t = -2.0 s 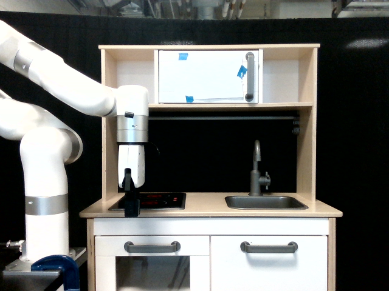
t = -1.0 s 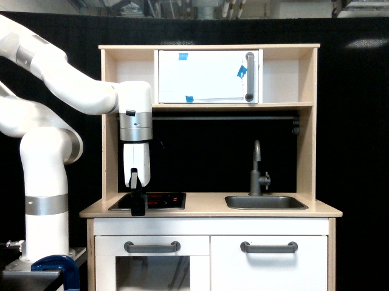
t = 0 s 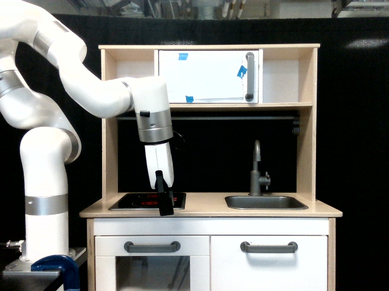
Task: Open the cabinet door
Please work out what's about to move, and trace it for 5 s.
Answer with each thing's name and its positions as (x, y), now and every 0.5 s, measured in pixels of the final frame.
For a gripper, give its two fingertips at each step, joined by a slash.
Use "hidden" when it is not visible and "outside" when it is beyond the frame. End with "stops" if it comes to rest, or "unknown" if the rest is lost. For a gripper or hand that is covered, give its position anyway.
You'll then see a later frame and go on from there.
gripper: (168, 198)/(166, 213) (188, 198)/(187, 215) (204, 196)/(204, 214) (217, 198)/(218, 217) (233, 205)/(237, 224) (244, 203)/(251, 224) (254, 200)/(261, 223) (259, 198)/(268, 221) (258, 201)/(268, 224) (259, 209)/(270, 233) (259, 220)/(270, 244)

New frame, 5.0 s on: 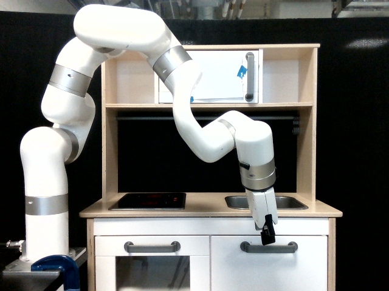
gripper: (259, 220)/(270, 244) (259, 228)/(270, 252) (261, 231)/(272, 255) (260, 234)/(271, 258) (258, 238)/(268, 261) (262, 250)/(264, 256) (263, 250)/(263, 250) (263, 249)/(263, 249) (262, 249)/(262, 249) (261, 252)/(261, 252) (261, 254)/(261, 254)

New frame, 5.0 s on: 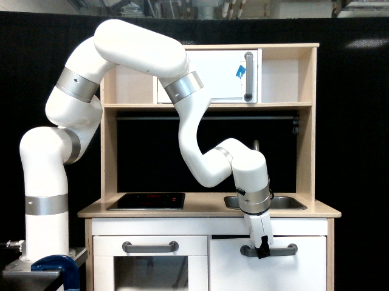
gripper: (261, 254)/(261, 254) (266, 255)/(266, 255) (272, 255)/(272, 255) (278, 254)/(278, 254) (281, 253)/(281, 253) (281, 252)/(281, 252) (279, 253)/(279, 253) (272, 243)/(282, 262) (270, 239)/(283, 265) (270, 236)/(283, 261) (268, 228)/(280, 253)

